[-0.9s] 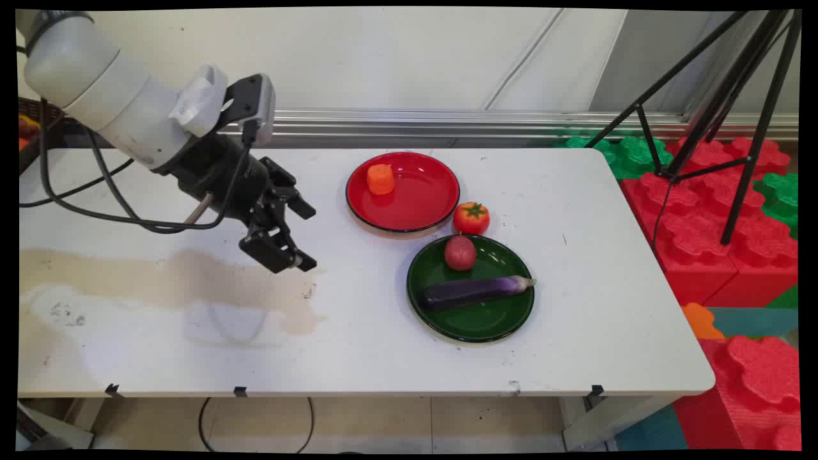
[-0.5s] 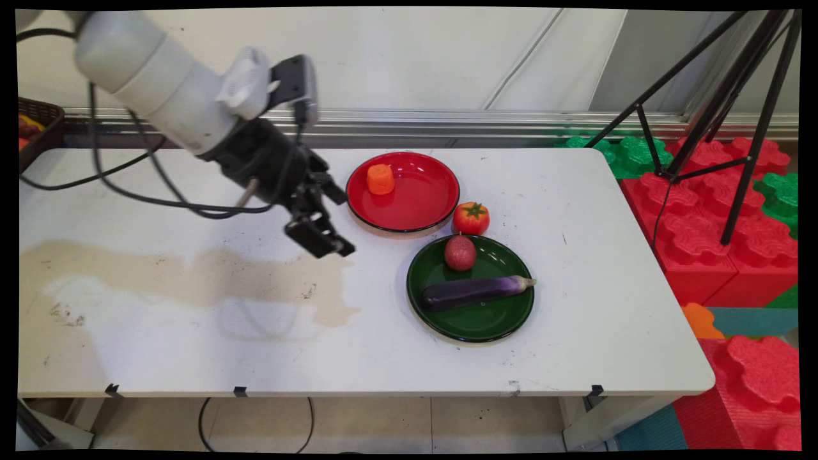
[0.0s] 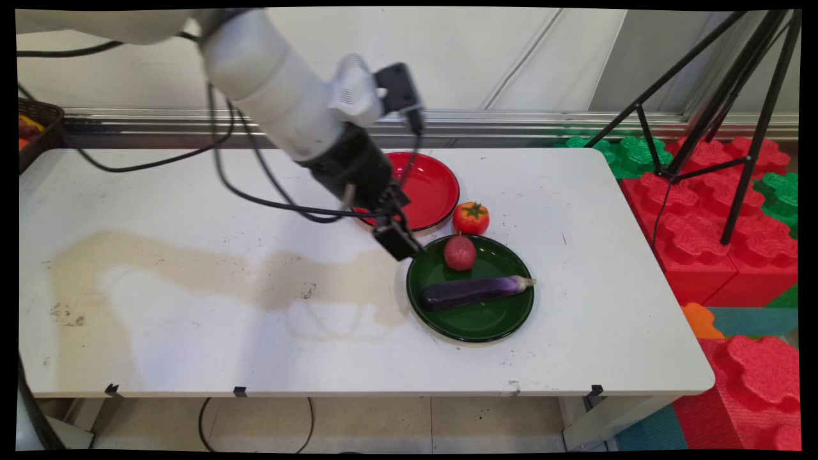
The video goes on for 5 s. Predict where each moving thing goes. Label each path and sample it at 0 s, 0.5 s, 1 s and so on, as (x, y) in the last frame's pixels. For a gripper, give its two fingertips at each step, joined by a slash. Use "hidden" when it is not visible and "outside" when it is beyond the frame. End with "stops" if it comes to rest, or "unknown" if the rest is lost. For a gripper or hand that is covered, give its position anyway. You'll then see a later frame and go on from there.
purple eggplant: (476, 291) (476, 291) (476, 291) (476, 291) (476, 289) (476, 285) (463, 278) (418, 259) (372, 241) (340, 232) (335, 241)
black robot gripper: (408, 202)/(421, 250) (429, 222)/(440, 268) (451, 241)/(460, 286) (459, 261)/(467, 302) (463, 269)/(470, 303) (465, 272)/(471, 299) (454, 270)/(459, 291) (405, 254)/(413, 273) (357, 237)/(367, 256) (324, 229)/(336, 247) (323, 236)/(334, 254)

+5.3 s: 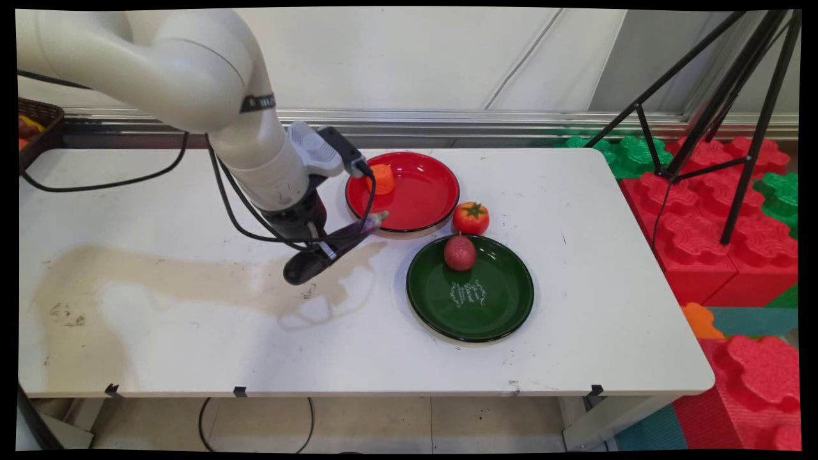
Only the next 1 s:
purple eggplant: (332, 248) (337, 259) (340, 266)
black robot gripper: (322, 241)/(334, 259) (331, 252)/(342, 269) (336, 258)/(346, 275)

